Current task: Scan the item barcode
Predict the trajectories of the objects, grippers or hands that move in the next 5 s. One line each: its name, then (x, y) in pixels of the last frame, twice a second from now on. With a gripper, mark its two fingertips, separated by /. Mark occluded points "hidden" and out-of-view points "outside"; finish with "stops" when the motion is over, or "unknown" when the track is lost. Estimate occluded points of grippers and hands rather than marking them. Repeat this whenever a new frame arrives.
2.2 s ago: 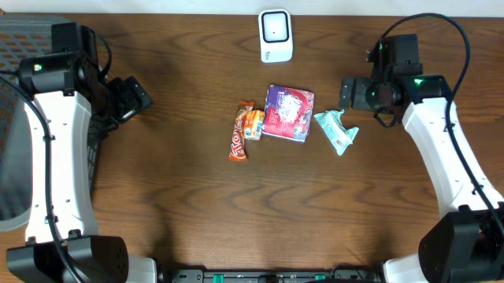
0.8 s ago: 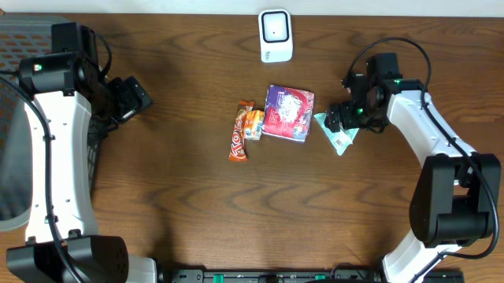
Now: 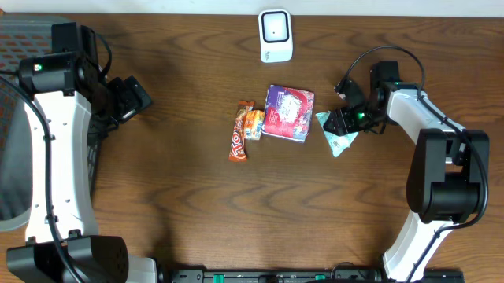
teal wipes packet: (337, 133) (355, 127) (355, 129) (340, 132) (335, 131) (335, 131) (335, 132) (329, 110) (306, 40) (279, 11) (274, 8)
right gripper: (328, 130)/(326, 121) (347, 123)/(345, 117) (339, 134)/(338, 124) (325, 122)/(321, 103) (325, 125)/(321, 101) (328, 134)/(326, 111) (330, 135)/(330, 118) (327, 115)/(327, 106) (306, 54)/(306, 47) (277, 24)/(278, 18) (272, 22)/(273, 16)

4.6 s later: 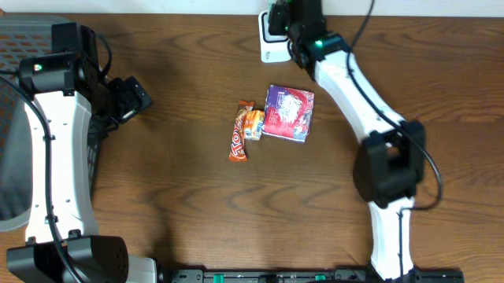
teal wipes packet: (275, 7) (274, 8) (273, 9) (274, 10) (279, 5) (281, 4) (284, 2) (288, 2) (294, 2) (354, 36) (426, 78)
right gripper: (273, 20)/(274, 14) (272, 22)/(272, 16) (271, 23)/(272, 17) (272, 23)/(272, 17) (276, 19)/(277, 12) (277, 16)/(278, 9) (279, 13)/(280, 7) (286, 13)/(286, 7) (292, 13)/(293, 6) (352, 37)/(351, 31) (426, 69)/(424, 63)

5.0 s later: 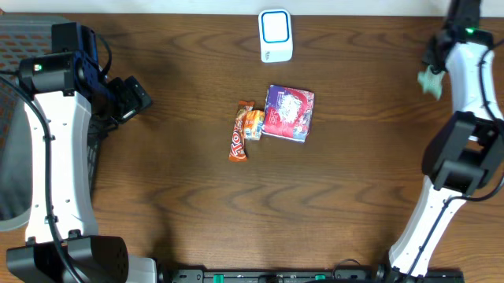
teal wipes packet: (431, 81) (450, 76) stops
red and purple package: (288, 113) (288, 113) (288, 113) (288, 113) (288, 113) (288, 113) (288, 113) (290, 111) (299, 101) (297, 96) (275, 91)
right gripper: (431, 71)/(428, 65) (433, 77)/(416, 58) (356, 99)/(326, 84) (314, 106)/(290, 101) (302, 109)/(278, 106) (317, 104)/(289, 100) (328, 104)/(301, 99) (310, 118)/(298, 114) (307, 106)/(302, 101) (284, 114)/(279, 108) (286, 95)/(282, 89)

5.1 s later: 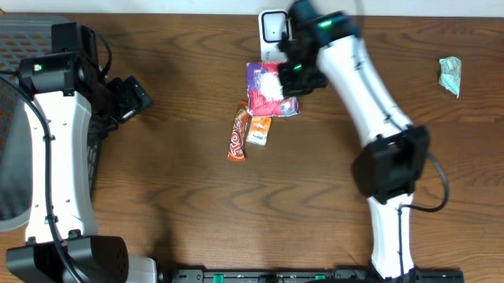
red and purple package: (272, 90) (273, 65) (296, 86) (331, 110) (344, 108) (324, 114) (303, 122) (303, 122) (303, 122) (304, 119) (304, 117)
right gripper: (287, 91)/(283, 85) (288, 79)/(287, 74) (312, 95)/(311, 91) (337, 110)/(333, 106) (334, 110)/(328, 106) (298, 121)/(288, 120) (278, 106)/(262, 108) (331, 91)/(304, 93) (287, 113)/(267, 119) (274, 139)/(258, 135) (277, 145)/(266, 134)

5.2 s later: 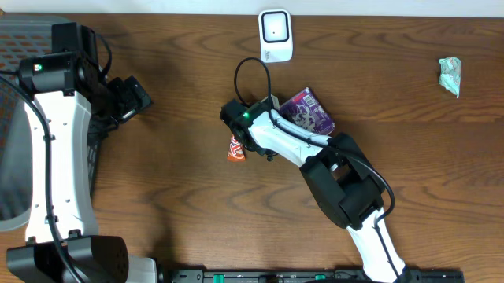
red and purple package: (304, 117) (296, 112) (297, 111) (307, 113) (312, 116) (308, 117) (298, 96) (289, 61) (279, 27) (354, 36) (421, 67)
right gripper: (280, 141)/(272, 130) (280, 119)/(272, 116) (294, 114)/(291, 111) (313, 116)/(312, 112) (342, 121)/(324, 113) (331, 123)/(319, 116) (310, 105)/(307, 100) (299, 75)/(296, 70) (289, 45)/(286, 40) (359, 49)/(356, 44) (424, 70)/(417, 59)

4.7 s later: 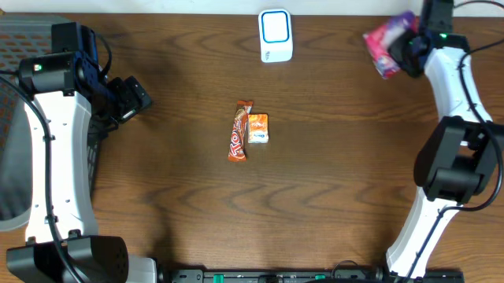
red and purple package: (392, 44) (440, 82) stops
small orange tissue pack: (257, 128) (257, 128) (257, 128) (257, 128) (257, 128) (257, 128) (257, 129) (261, 123) (271, 122) (287, 133) (300, 145)
right gripper: (395, 54)/(392, 49) (443, 80)/(434, 66) (438, 87)/(412, 58) (383, 77)/(350, 58) (326, 98)/(298, 88) (275, 126)/(256, 121) (263, 134)/(257, 127) (267, 128)/(266, 123) (276, 125)/(276, 122) (299, 136)/(293, 131) (318, 141)/(303, 136)

